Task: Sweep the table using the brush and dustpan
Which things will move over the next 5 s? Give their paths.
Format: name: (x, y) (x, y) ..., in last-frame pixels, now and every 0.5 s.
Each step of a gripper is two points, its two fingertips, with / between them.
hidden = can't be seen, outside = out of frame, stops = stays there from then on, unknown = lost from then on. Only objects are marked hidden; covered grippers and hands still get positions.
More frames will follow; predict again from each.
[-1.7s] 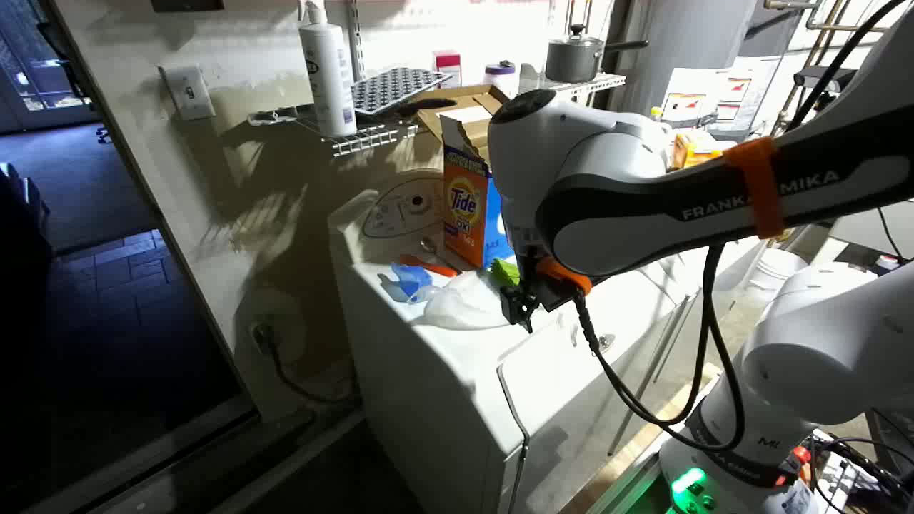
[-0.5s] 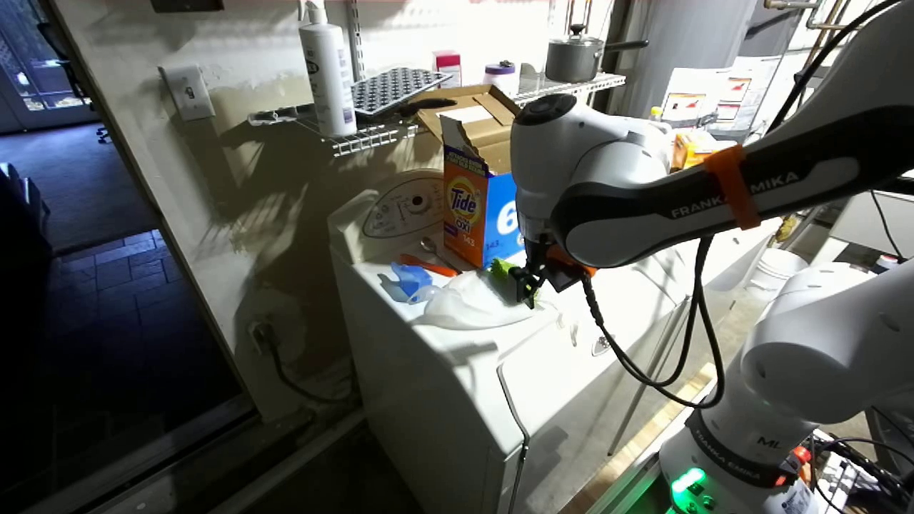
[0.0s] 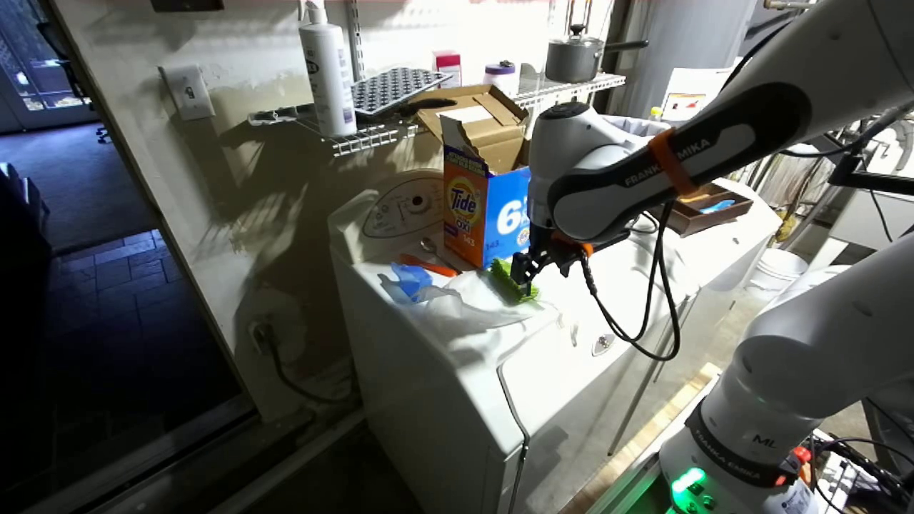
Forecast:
white brush with green bristles: (524, 288) (524, 288) (524, 288) (524, 288) (524, 288) (524, 288) (524, 288) (529, 283) (551, 271) (577, 257) (587, 247)
gripper: (562, 275)/(527, 291) (571, 279)/(538, 295) (577, 275)/(545, 288) (578, 282)/(548, 296) (568, 281)/(541, 296) (573, 291)/(548, 307) (569, 302)/(554, 313) (562, 307)/(559, 309) (578, 300)/(575, 302) (620, 275)/(617, 278) (634, 259)/(631, 263)

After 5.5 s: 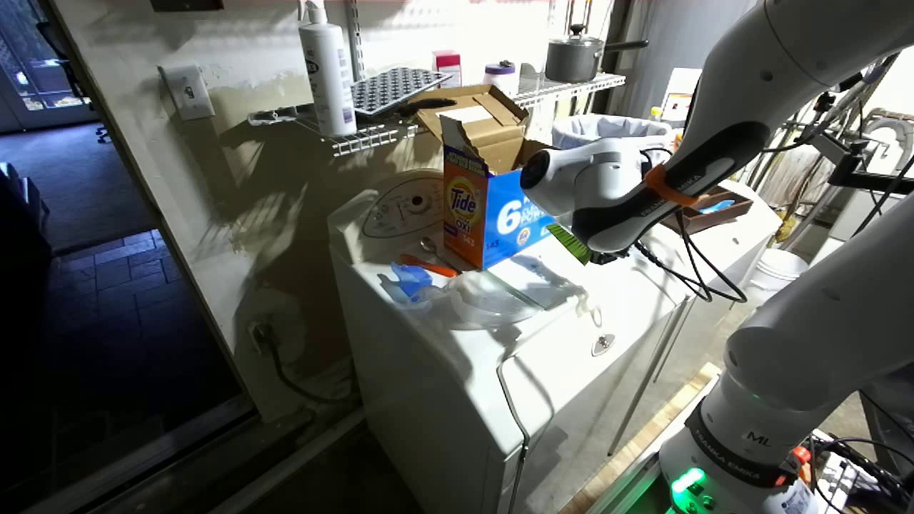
white brush with green bristles: (581, 241) (583, 243) (581, 243) (576, 243) (573, 243) (570, 243) (567, 243) (565, 243) (562, 245) (557, 251) (548, 261)
gripper: (626, 248)/(624, 252) (627, 249)/(625, 253) (627, 245)/(626, 249) (618, 244)/(618, 248) (617, 245)/(617, 249) (620, 249)/(620, 253) (611, 247)/(611, 251) (604, 247)/(604, 251) (599, 250)/(599, 254) (591, 253)/(592, 257) (588, 256)/(588, 260)

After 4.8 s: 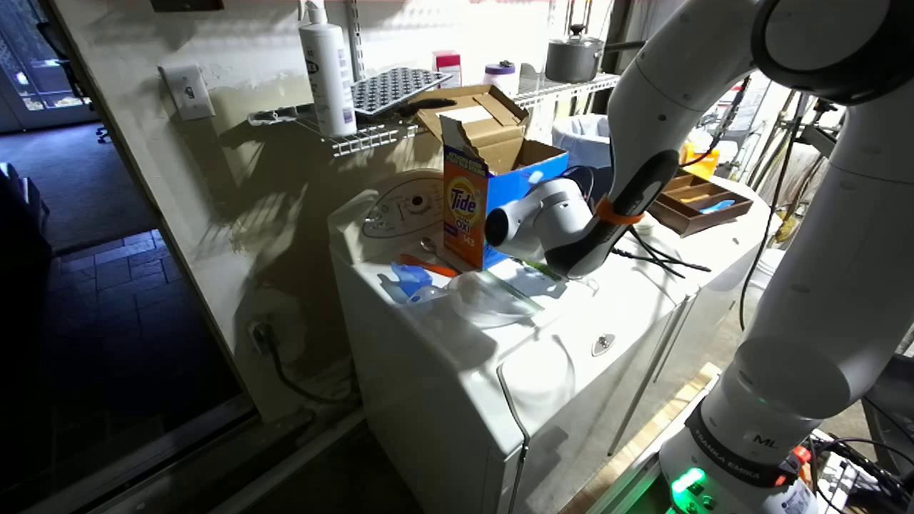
white brush with green bristles: (551, 258) (544, 266) (537, 272) (530, 276) (528, 277) (527, 279) (527, 279) (528, 277) (531, 274) (546, 269) (563, 272)
gripper: (589, 255)/(590, 259) (585, 261)/(586, 265) (579, 269)/(580, 273) (570, 278)/(570, 283) (569, 282)/(569, 286) (569, 281)/(569, 285) (569, 283)/(569, 286) (570, 278)/(570, 282) (574, 276)/(573, 280) (587, 270)/(586, 274) (611, 274)/(610, 278)

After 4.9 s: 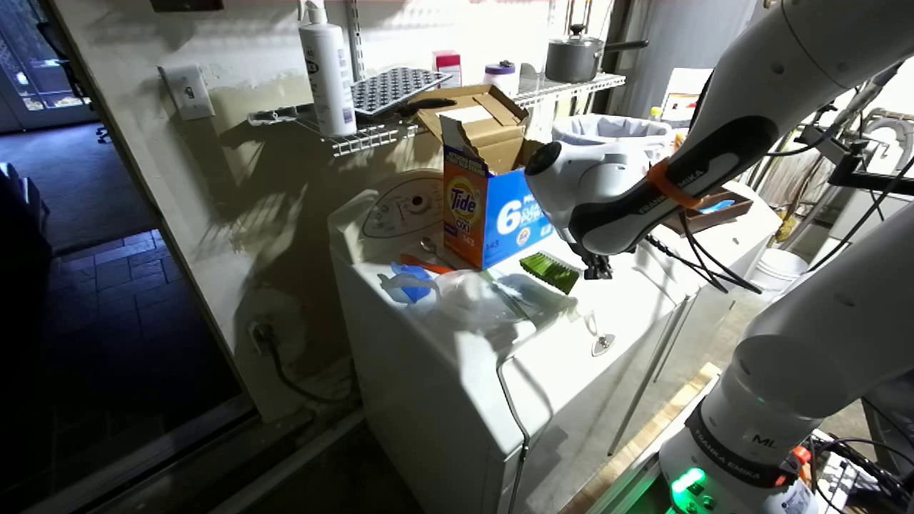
white brush with green bristles: (561, 268) (568, 280) (559, 286) (547, 290) (539, 290) (536, 289) (533, 286) (535, 274) (556, 274) (569, 280) (559, 291)
gripper: (606, 271)/(605, 275) (614, 284)/(613, 288) (607, 289)/(606, 293) (589, 294)/(589, 298) (581, 299)/(581, 303) (579, 296)/(579, 300) (576, 294)/(576, 297) (577, 283)/(577, 286) (600, 273)/(599, 277) (616, 286)/(615, 290) (607, 296)/(607, 300)

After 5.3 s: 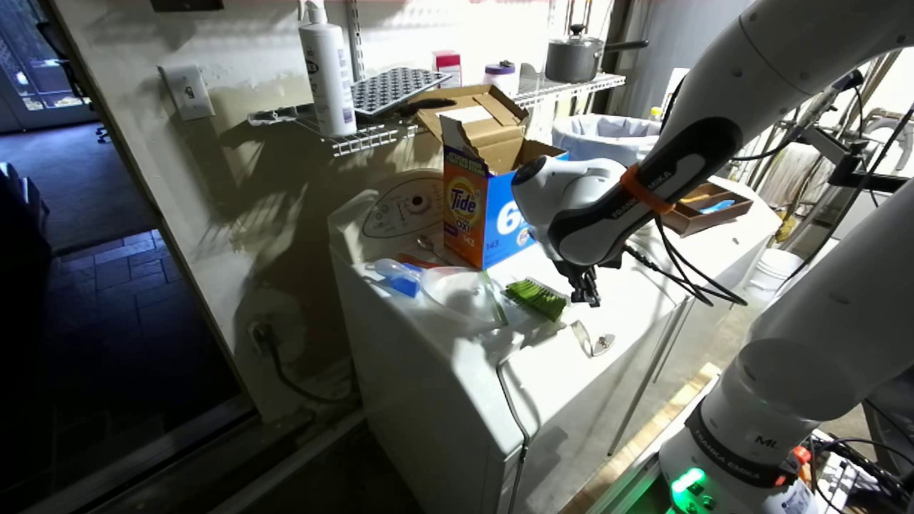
white brush with green bristles: (550, 296) (537, 296) (525, 294) (519, 284) (530, 276) (555, 282) (554, 295) (545, 299) (534, 302) (524, 304) (516, 301)
translucent dustpan with green edge: (448, 293) (442, 290) (437, 288) (437, 288) (437, 288) (437, 288) (437, 288) (437, 288) (437, 288) (436, 287) (431, 281)
blue plastic scoop: (401, 278) (394, 275) (388, 273) stops
gripper: (595, 300)/(595, 304) (578, 306)/(577, 310) (570, 304)/(569, 307) (561, 294)/(560, 297) (571, 289)/(570, 292) (600, 291)/(599, 295) (601, 302)/(601, 306) (589, 309)/(588, 312) (578, 311)/(577, 315) (572, 311)/(570, 315) (562, 307)/(561, 311)

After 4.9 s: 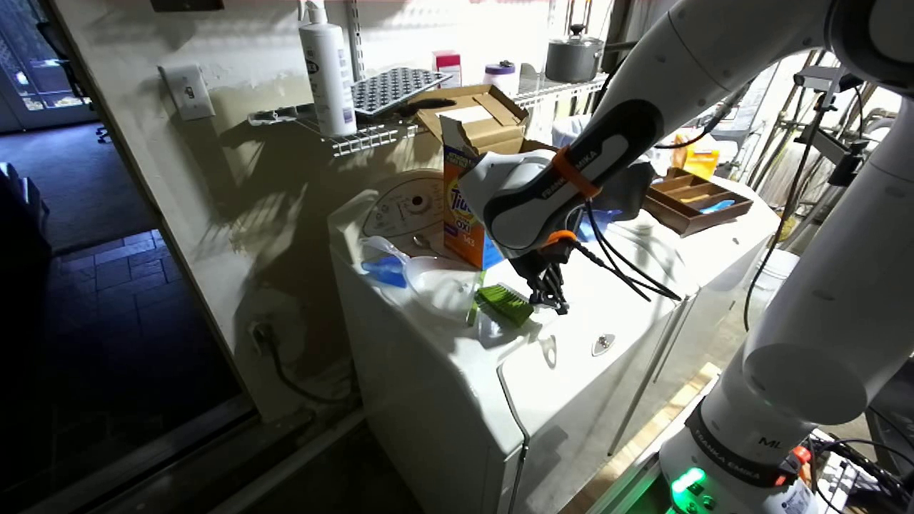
white brush with green bristles: (517, 301) (511, 299) (503, 296) (496, 290) (497, 283) (516, 277) (541, 273) (551, 271) (561, 269) stops
gripper: (564, 308)/(563, 311) (556, 305)/(555, 309) (551, 302)/(550, 306) (540, 299)/(539, 302) (537, 294)/(536, 297) (558, 290)/(556, 294) (593, 282)/(591, 286) (611, 278)/(610, 282) (612, 278)/(611, 282) (605, 274)/(604, 277) (601, 269)/(599, 276)

